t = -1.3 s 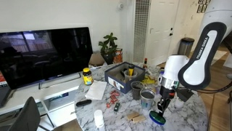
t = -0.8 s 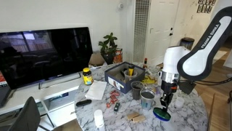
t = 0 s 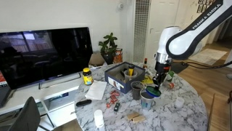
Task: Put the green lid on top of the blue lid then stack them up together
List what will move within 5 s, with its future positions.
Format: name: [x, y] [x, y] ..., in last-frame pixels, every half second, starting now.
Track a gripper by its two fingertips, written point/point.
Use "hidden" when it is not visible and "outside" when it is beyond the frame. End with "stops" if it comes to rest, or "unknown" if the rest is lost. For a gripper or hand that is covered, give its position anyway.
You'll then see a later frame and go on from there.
green lid: [153, 91] [152, 86] [147, 80] [142, 81] [140, 81] [139, 82] stops
blue lid: [153, 92] [152, 87] [147, 81] [142, 82] [140, 83] [138, 84] stops
gripper: [157, 90]/[157, 90] [156, 85]/[156, 85] [151, 78]/[151, 78] [146, 79]/[146, 79] [145, 80]/[144, 80] [144, 80]/[143, 80] [144, 80]/[144, 80] [143, 80]/[143, 80] [144, 79]/[142, 80] [146, 71]/[138, 74] [150, 62]/[140, 65]

